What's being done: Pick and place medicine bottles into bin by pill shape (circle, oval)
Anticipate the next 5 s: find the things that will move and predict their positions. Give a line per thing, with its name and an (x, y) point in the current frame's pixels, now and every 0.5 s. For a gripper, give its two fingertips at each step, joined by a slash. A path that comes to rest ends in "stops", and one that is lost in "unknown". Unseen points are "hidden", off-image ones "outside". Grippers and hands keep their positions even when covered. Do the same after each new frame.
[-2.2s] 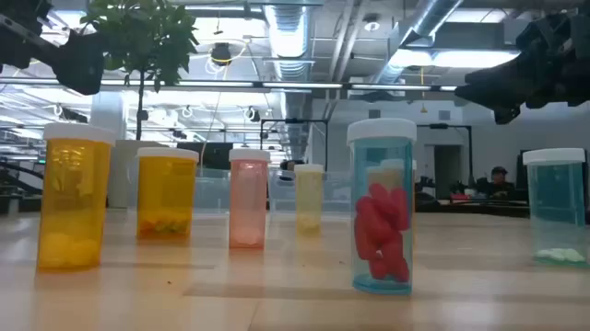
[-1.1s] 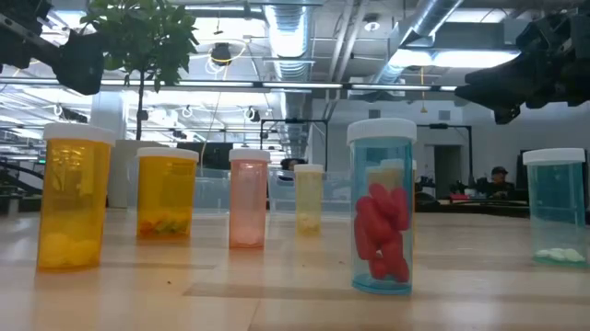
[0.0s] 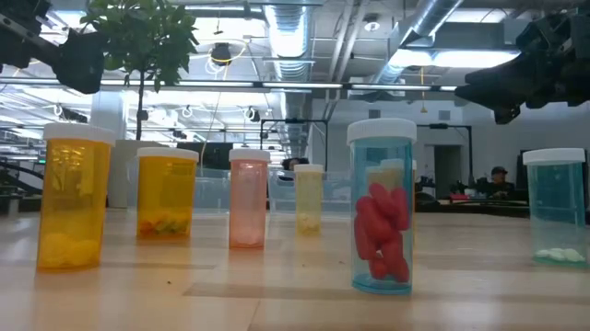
robot's left gripper: (104, 37)/outside (106, 9)/outside outside outside outside outside (188, 65)/(187, 23) (193, 120)/(187, 102) (196, 121)/(188, 106) (196, 121)/(185, 108) (189, 134)/(178, 125)
robot's right gripper: (464, 83)/(457, 94) (464, 79)/(456, 90) (468, 34)/(459, 55) outside outside outside/(504, 7) outside/(504, 8) outside/(504, 11) stops

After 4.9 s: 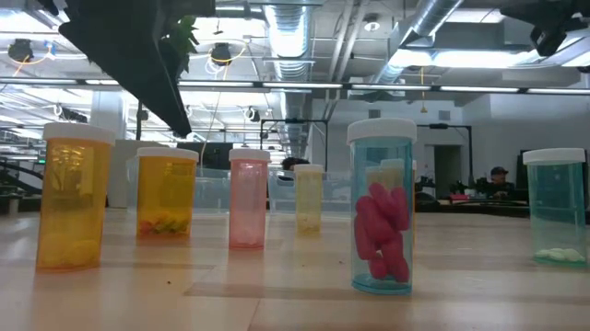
wide amber bottle with colorful pills: (166, 193) (166, 193) (166, 193) (166, 193) (171, 193) (203, 158) (229, 124) (234, 117) (218, 158) (215, 170) (216, 178)
robot's left gripper: (189, 134)/(180, 125) (194, 145)/(183, 135) (193, 151)/(176, 145) (186, 164)/(168, 159) (185, 173)/(167, 171) (202, 155)/(197, 148) (242, 72)/(254, 63) (233, 114)/(241, 113) (215, 149)/(224, 149) (212, 161)/(222, 161) (210, 166)/(219, 168)

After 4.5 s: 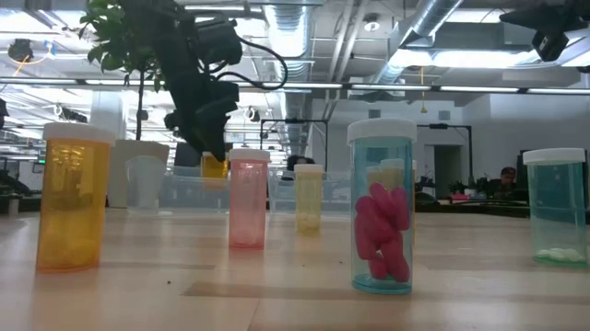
wide amber bottle with colorful pills: (215, 170) (216, 178) (217, 186) (218, 191) stops
robot's left gripper: (212, 161)/(222, 161) (210, 166)/(219, 168) (213, 175)/(222, 178) (215, 173)/(228, 176) (236, 139)/(248, 137) (301, 73)/(312, 53) (339, 122)/(355, 108) (337, 119)/(353, 105) (376, 123)/(390, 115) (390, 155)/(403, 153) (384, 170)/(393, 172)

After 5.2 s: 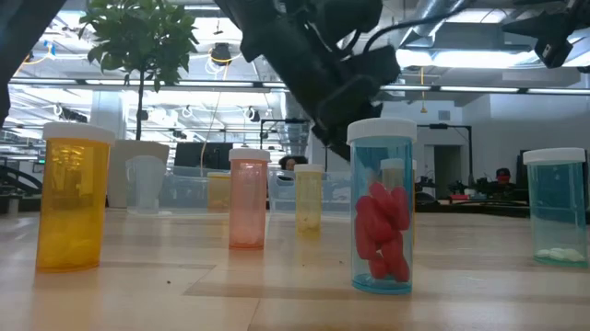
wide amber pill bottle: (384, 196) (384, 196) (377, 137) (359, 95) (297, 121) (235, 148) (187, 172) (190, 182) (191, 190) stops
robot's left gripper: (384, 178)/(394, 182) (385, 182)/(392, 184) (388, 166)/(399, 165) (341, 66)/(353, 56) (211, 102)/(223, 100) (189, 146)/(202, 147) (187, 159)/(201, 163) (189, 171)/(202, 177) (187, 170)/(204, 177) (200, 136)/(216, 139) (278, 32)/outside

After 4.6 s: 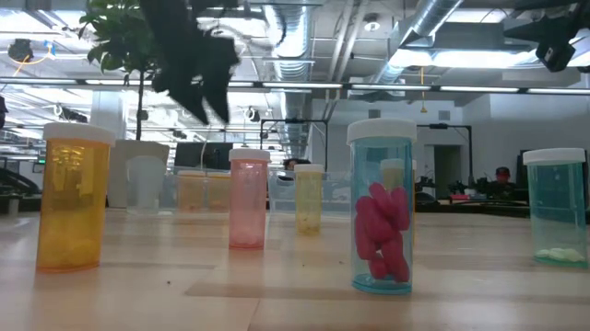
slim amber pill bottle: (398, 203) (398, 203) (398, 203) (398, 203) (398, 203) (398, 203) (398, 203) (398, 203) (398, 203) (396, 195) (386, 156)
robot's left gripper: (210, 123)/(227, 122) (286, 13)/outside (330, 36)/outside (401, 79)/(421, 48) (407, 147)/(425, 133) (398, 166)/(414, 159) (397, 169)/(407, 165) (399, 168)/(406, 165) (400, 166)/(410, 162) (403, 187)/(413, 186) (406, 176)/(411, 175)

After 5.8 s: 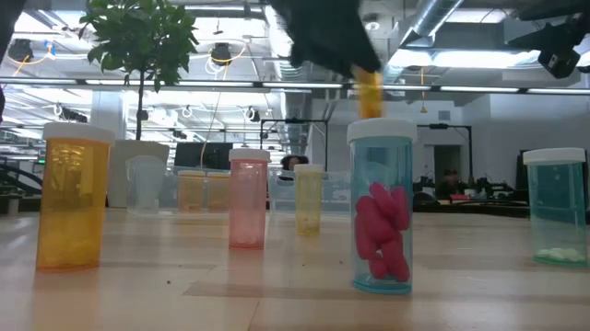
slim amber pill bottle: (369, 93) (236, 106) (168, 153) (159, 174) (163, 183) (163, 193) stops
robot's left gripper: (370, 80)/(377, 74) (223, 93)/(229, 90) (170, 143)/(177, 143) (169, 162)/(177, 162) (166, 170)/(174, 171) (165, 180)/(173, 181) (164, 179)/(178, 181) (163, 181)/(179, 181) (168, 176)/(186, 176) (171, 160)/(188, 162) (191, 141)/(207, 139)

